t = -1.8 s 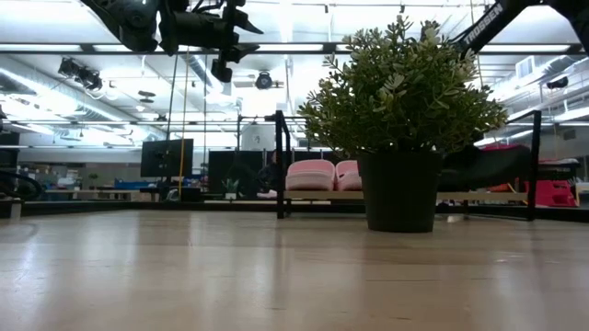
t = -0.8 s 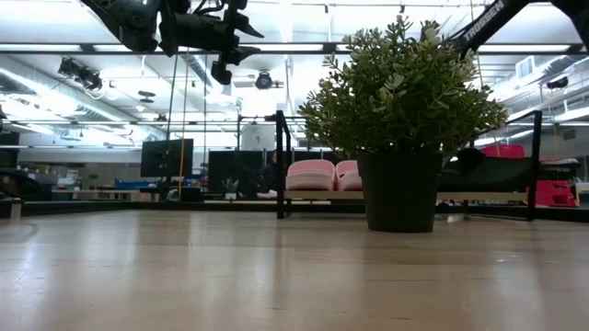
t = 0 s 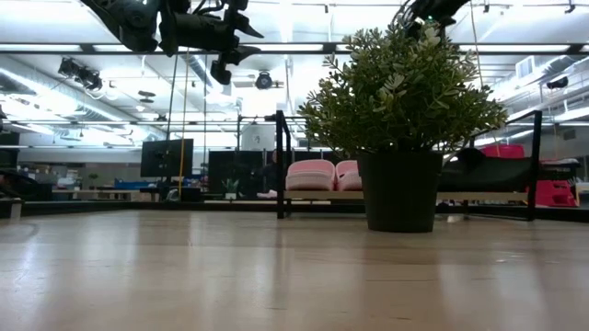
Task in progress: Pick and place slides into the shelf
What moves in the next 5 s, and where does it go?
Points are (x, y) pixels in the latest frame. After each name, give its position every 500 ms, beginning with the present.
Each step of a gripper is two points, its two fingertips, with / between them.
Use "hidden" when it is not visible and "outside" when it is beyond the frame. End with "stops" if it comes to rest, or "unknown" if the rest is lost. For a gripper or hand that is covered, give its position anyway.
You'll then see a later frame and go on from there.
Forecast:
black slide sandal: (481, 172) (481, 172) (481, 172) (481, 172) (478, 171) (472, 168) (469, 170) (470, 172) (470, 172) (470, 173) (453, 169)
wooden shelf with black frame: (408, 169) (408, 169) (408, 169) (408, 169) (408, 169) (409, 169) (406, 169) (404, 169) (405, 170) (406, 170) (390, 170)
robot's right gripper: (433, 125)/(435, 126) (455, 125)/(446, 126) (465, 142)/(449, 140) (468, 158)/(451, 154) (461, 161)/(456, 158) (451, 154)/(451, 153) (448, 159)/(447, 158) (445, 162)/(443, 159) (445, 162)/(445, 160) (440, 161)/(440, 161) (434, 153)/(434, 153)

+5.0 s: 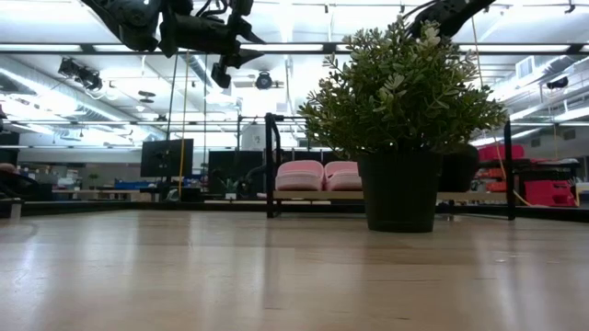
robot's left gripper: (263, 52)/(266, 42) (263, 51)/(266, 43) (263, 51)/(266, 43) (266, 51)/(268, 44) (270, 56)/(270, 55) (244, 63)/(244, 63) (234, 74)/(234, 74) (190, 50)/(190, 50) (157, 48)/(157, 48) (153, 48)/(153, 48) (158, 57)/(158, 57)
robot's right gripper: (434, 153)/(434, 153) (437, 154)/(437, 154) (438, 155)/(438, 154) (453, 139)/(451, 139) (448, 116)/(448, 116) (426, 119)/(426, 119) (422, 110)/(422, 110) (424, 79)/(424, 79) (430, 58)/(430, 58) (428, 62)/(428, 62) (428, 62)/(428, 62)

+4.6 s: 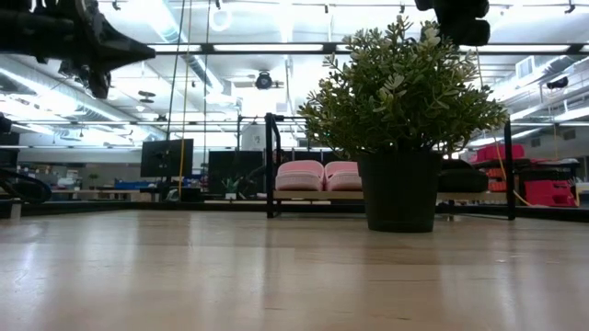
robot's left gripper: (154, 51)/(154, 51) (158, 56)/(158, 56) (155, 42)/(155, 42) (151, 40)/(151, 40) (143, 74)/(143, 74) (144, 78)/(143, 76) (146, 74)/(143, 70) stops
robot's right gripper: (428, 62)/(428, 62) (428, 62)/(428, 62) (428, 62)/(428, 62) (429, 60)/(429, 60) (431, 59)/(431, 59) (432, 58)/(432, 58) (452, 73)/(452, 73) (464, 87)/(464, 87) (464, 110)/(464, 110) (459, 107)/(459, 107) (457, 77)/(457, 77)

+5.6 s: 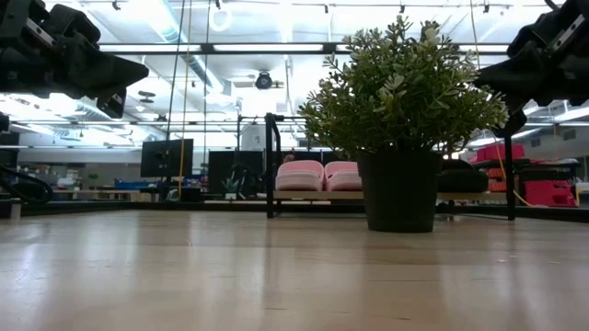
robot's right gripper: (461, 79)/(461, 79) (468, 53)/(468, 53) (477, 64)/(477, 64) stops

